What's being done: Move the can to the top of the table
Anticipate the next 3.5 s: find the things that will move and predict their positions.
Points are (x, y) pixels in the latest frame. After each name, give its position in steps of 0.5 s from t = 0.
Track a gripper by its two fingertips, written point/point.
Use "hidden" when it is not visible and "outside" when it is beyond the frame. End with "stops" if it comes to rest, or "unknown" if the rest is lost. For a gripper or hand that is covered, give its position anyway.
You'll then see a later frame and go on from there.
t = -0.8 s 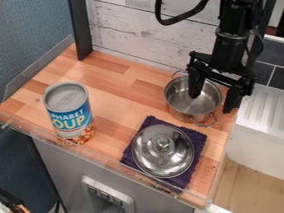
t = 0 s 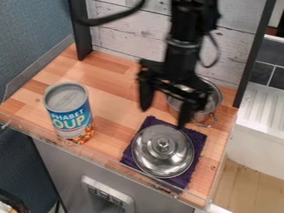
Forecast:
alphabet soup can: (70, 113) (71, 110) (72, 108) (73, 105) (85, 92) (98, 76) (101, 71) (103, 70)
black robot gripper: (144, 111)/(180, 127) (112, 112)/(146, 127) (80, 113)/(112, 126) (48, 114)/(78, 126) (57, 102)/(85, 113) (71, 86)/(98, 96) (71, 78)/(98, 88) (69, 72)/(96, 84)

